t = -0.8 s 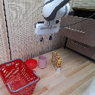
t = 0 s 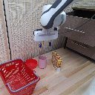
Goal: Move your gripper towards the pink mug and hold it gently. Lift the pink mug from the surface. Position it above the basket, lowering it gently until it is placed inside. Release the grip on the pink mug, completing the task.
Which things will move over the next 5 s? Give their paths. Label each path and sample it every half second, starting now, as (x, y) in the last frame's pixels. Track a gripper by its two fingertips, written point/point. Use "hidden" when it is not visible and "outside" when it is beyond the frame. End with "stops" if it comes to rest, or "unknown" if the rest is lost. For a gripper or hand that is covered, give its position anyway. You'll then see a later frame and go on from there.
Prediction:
pink mug: (42, 62) (42, 62) (42, 62) (42, 62) (43, 61) (43, 59) (43, 53) (43, 45) (41, 34) (35, 30) (27, 39)
gripper: (50, 45)/(42, 47) (50, 51)/(42, 53) (50, 56)/(42, 57) (51, 59)/(43, 60) (48, 61)/(46, 61) (47, 59)/(47, 59) (49, 50)/(48, 50) (48, 43)/(48, 43) (46, 32)/(45, 32) (40, 27)/(40, 27) (33, 36)/(32, 36)

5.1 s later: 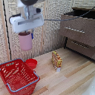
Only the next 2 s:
pink mug: (26, 41) (20, 54) (17, 67) (17, 77) (18, 78)
red plastic basket: (18, 77) (18, 77) (19, 77) (21, 76) (21, 77)
gripper: (32, 38)/(31, 38) (26, 50)/(25, 50) (22, 65)/(21, 65) (22, 74)/(22, 75) (23, 75)/(18, 77)

